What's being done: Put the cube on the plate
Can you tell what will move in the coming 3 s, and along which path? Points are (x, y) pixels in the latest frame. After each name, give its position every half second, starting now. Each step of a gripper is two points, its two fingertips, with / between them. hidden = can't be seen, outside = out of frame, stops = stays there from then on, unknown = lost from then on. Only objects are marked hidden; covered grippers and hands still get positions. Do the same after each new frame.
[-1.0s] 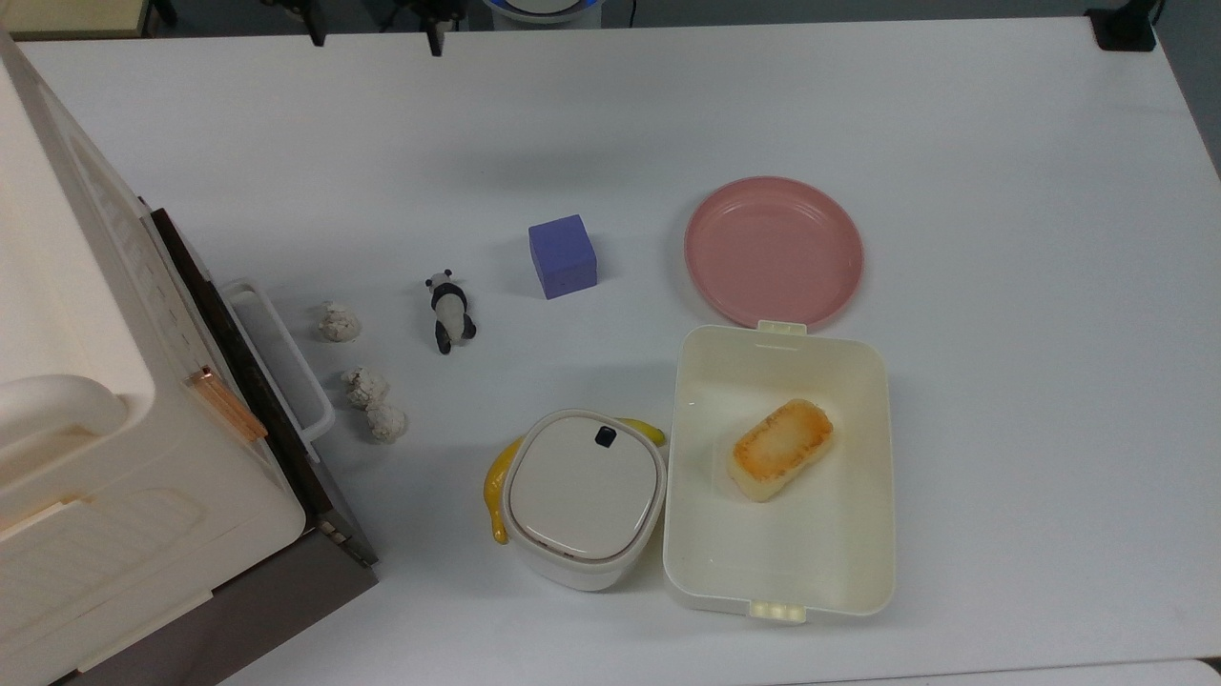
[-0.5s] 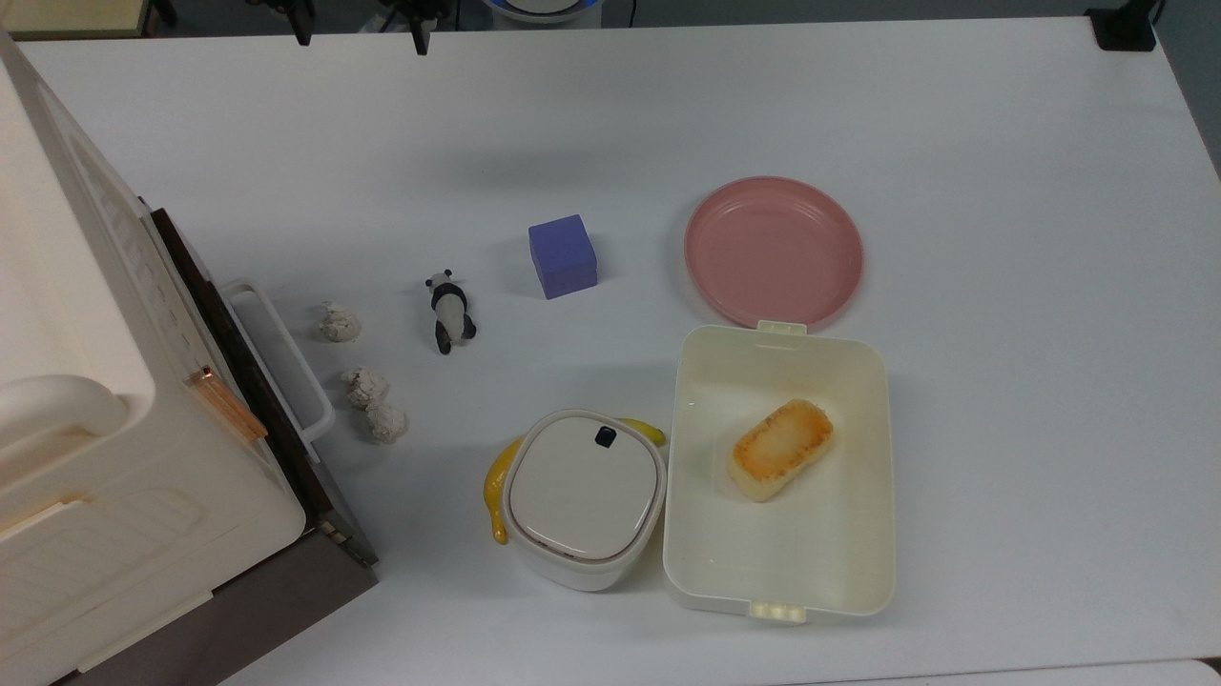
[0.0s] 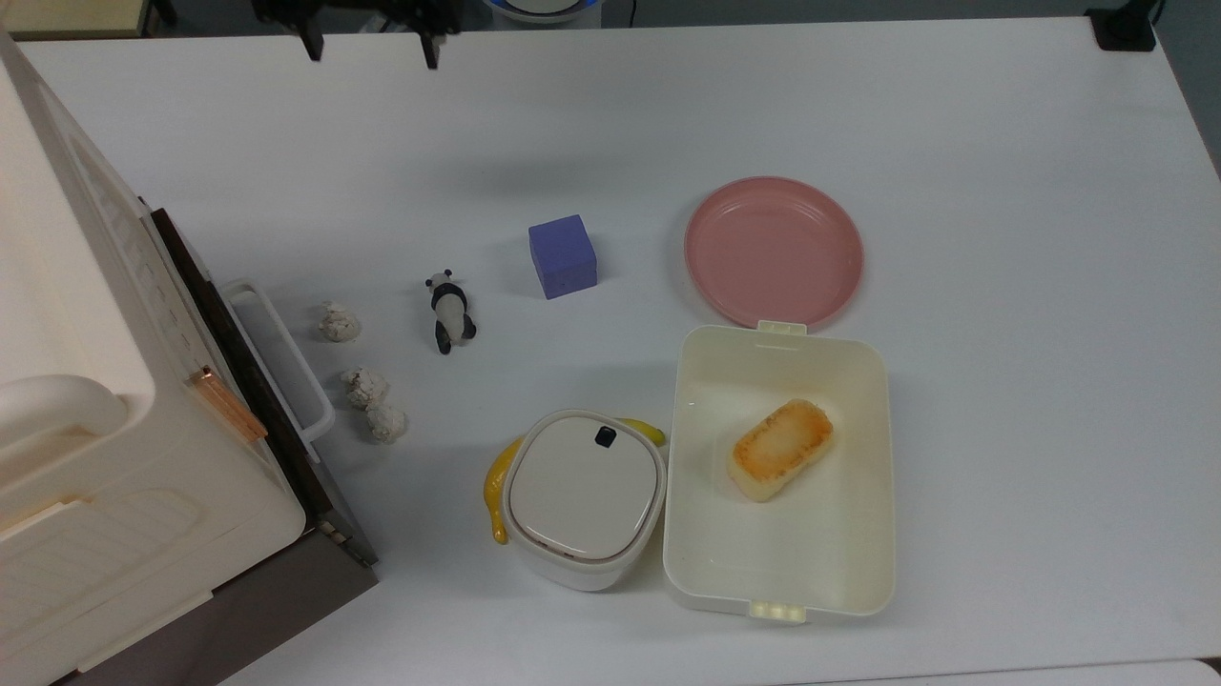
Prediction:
purple cube: (563, 257) (563, 257) (563, 257) (579, 246) (656, 234) (743, 241) (778, 250)
gripper: (324, 56)/(430, 64) (431, 168)/(526, 158) (528, 255)/(606, 238) (547, 272)/(598, 260) (635, 240)/(682, 235) (734, 210)/(811, 216) (700, 198)/(785, 210)

